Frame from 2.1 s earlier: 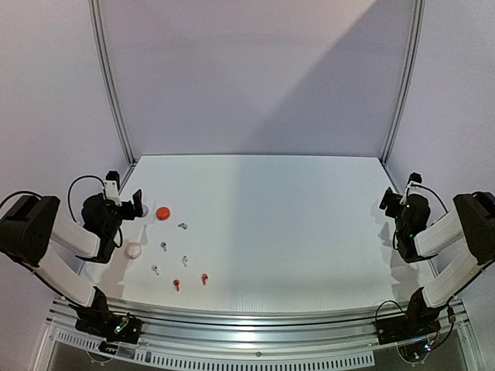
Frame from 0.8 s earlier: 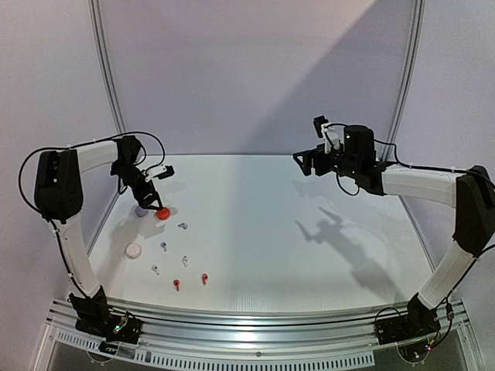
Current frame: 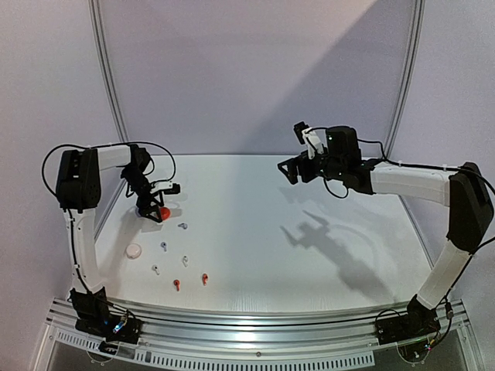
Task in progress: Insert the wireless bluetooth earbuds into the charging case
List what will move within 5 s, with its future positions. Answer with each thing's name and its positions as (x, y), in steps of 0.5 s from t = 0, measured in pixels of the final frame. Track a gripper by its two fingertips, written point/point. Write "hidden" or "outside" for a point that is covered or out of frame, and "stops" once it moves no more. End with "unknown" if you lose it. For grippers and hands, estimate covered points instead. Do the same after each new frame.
red charging case: (162, 213) (162, 213) (165, 204) (199, 143) (210, 138) (215, 141) (216, 141) (217, 147) (217, 142) (208, 119) (192, 133)
robot's left gripper: (162, 205)/(161, 221) (164, 208)/(163, 219) (165, 203)/(165, 213) (200, 136)/(200, 150) (215, 131)/(215, 147) (216, 134)/(215, 149) (216, 134)/(216, 150) (216, 130)/(216, 154) (193, 127)/(195, 151) (185, 145)/(178, 154) (183, 151)/(178, 167)
robot's right gripper: (278, 167)/(301, 155) (278, 168)/(302, 156) (278, 162)/(302, 152) (266, 114)/(283, 121) (232, 127)/(244, 134) (218, 138)/(227, 143) (215, 141)/(222, 145) (215, 144)/(218, 145) (226, 151)/(228, 150) (209, 128)/(211, 125) (197, 138)/(198, 134)

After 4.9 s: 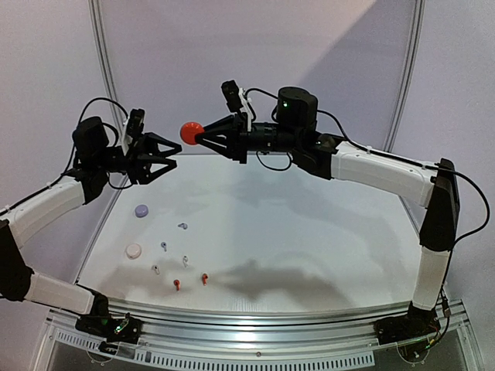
red charging case: (192, 133) (192, 134) (188, 138) (188, 137) (187, 137) (190, 143) (194, 148) (196, 152) (199, 157) (199, 157) (175, 144)
robot's left gripper: (180, 148)/(175, 164) (188, 146)/(183, 159) (187, 142)/(183, 152) (188, 141)/(185, 149) (188, 141)/(186, 146) (190, 145)/(189, 152) (194, 150)/(193, 158) (196, 159)/(196, 167) (197, 160)/(196, 167) (198, 162)/(197, 167) (175, 148)/(176, 152)
robot's right gripper: (197, 138)/(199, 134) (196, 140)/(197, 136) (193, 143)/(194, 139) (193, 144)/(194, 139) (192, 143)/(194, 137) (192, 152)/(198, 136) (188, 153)/(194, 139) (190, 156)/(196, 142) (193, 151)/(199, 138) (191, 139)/(200, 124) (249, 116)/(268, 121)

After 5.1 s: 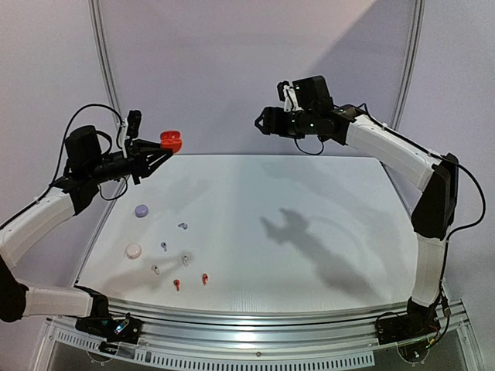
red charging case: (171, 142) (154, 158) (136, 174) (135, 180) (138, 181) (138, 181) (138, 182) (138, 182) (138, 182) (142, 179) (149, 174)
robot's left gripper: (169, 148)/(171, 152) (149, 177)/(153, 180) (134, 184)/(138, 186) (136, 186)/(139, 189) (139, 188)/(142, 190) (139, 188)/(142, 191) (139, 188)/(142, 191) (139, 188)/(142, 191) (138, 188)/(142, 190) (138, 188)/(142, 190) (147, 183)/(150, 186)
robot's right gripper: (254, 124)/(274, 128) (236, 198)/(257, 194) (203, 250)/(221, 245) (195, 265)/(208, 260) (196, 274)/(206, 270) (201, 275)/(209, 272) (205, 279)/(212, 276) (206, 279)/(214, 274) (205, 276)/(210, 273) (206, 272)/(210, 270) (180, 167)/(184, 166)

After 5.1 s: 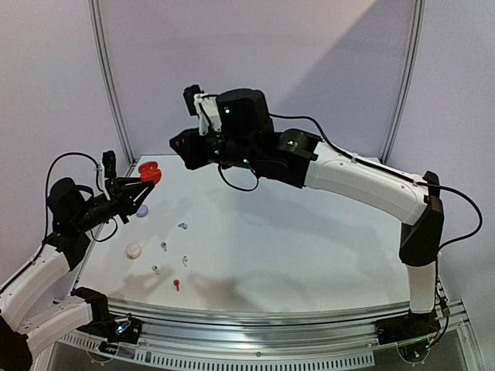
red charging case: (150, 173) (148, 163) (143, 160) stops
robot's left gripper: (150, 180)/(152, 183) (149, 168)/(151, 174) (145, 161)/(147, 168) stops
robot's right gripper: (172, 144)/(176, 143) (138, 119)/(142, 116) (133, 142)/(137, 140) (139, 147)/(143, 144) (143, 144)/(147, 141) (144, 147)/(148, 144) (146, 148)/(150, 145) (148, 147)/(151, 145) (146, 148)/(149, 145) stops

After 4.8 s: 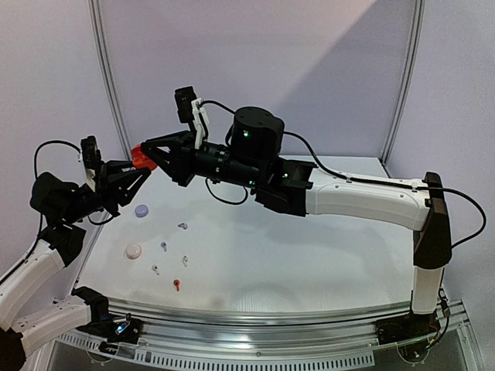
red earbud: (143, 151) (143, 152) (144, 153) (144, 153) (144, 152) (145, 150) (146, 151) (147, 153) (150, 156) stops
robot's right gripper: (144, 149)/(147, 147) (144, 149)/(148, 146) (145, 150)/(150, 147) (145, 150)/(150, 147) (144, 150)/(150, 146) (143, 149)/(153, 142) (142, 138)/(158, 129) (146, 130)/(158, 123) (153, 148)/(157, 145) (154, 151)/(158, 149) (158, 154)/(163, 151)

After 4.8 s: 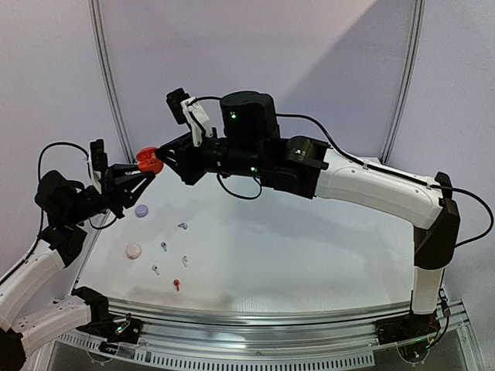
red charging case: (150, 161) (147, 158) (124, 161) (117, 170) (120, 174) (121, 175) (122, 176) (126, 177) (129, 177) (134, 178) (138, 179)
red earbud: (154, 160) (151, 155) (128, 157) (120, 165) (123, 169) (125, 171) (126, 172) (130, 173) (134, 173) hidden hidden
robot's left gripper: (151, 167)/(152, 172) (147, 164)/(149, 169) (123, 168)/(127, 170) (118, 180)/(122, 182) (120, 181)/(124, 184) (122, 183)/(126, 185) (122, 184)/(126, 186) (122, 185)/(126, 188) (132, 183)/(134, 188) (149, 183)/(148, 190) (147, 185)/(146, 193)
robot's right gripper: (158, 153)/(162, 151) (165, 144)/(177, 139) (184, 175)/(199, 171) (170, 260)/(185, 253) (167, 279)/(182, 274) (171, 282)/(181, 278) (177, 281)/(180, 280) (184, 283)/(187, 281) (161, 179)/(165, 176) (118, 143)/(122, 138) (115, 161)/(118, 156)

